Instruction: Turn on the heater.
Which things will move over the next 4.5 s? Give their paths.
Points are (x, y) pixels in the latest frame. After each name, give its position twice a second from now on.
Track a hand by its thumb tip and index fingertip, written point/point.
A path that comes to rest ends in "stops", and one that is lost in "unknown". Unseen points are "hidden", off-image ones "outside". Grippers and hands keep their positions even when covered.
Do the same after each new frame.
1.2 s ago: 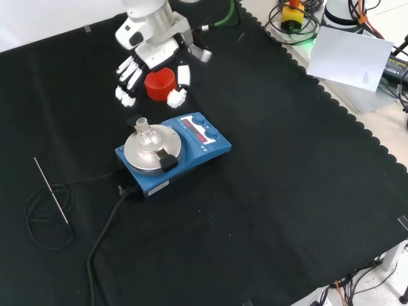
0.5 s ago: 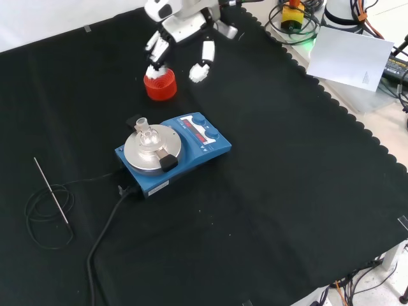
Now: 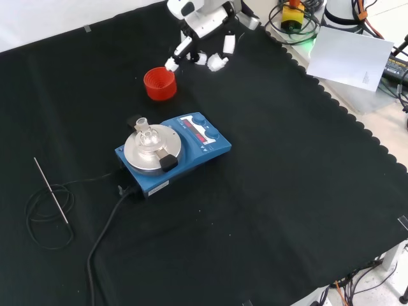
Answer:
white five-fingered robot hand: (212, 68)/(170, 69) (219, 71)/(178, 78) (227, 74)/(186, 87) (235, 79)/(197, 100) (243, 87)/(208, 115) (243, 91)/(210, 119) (243, 94)/(211, 124) (244, 98)/(213, 128) (241, 99)/(210, 129) (239, 99)/(208, 129)

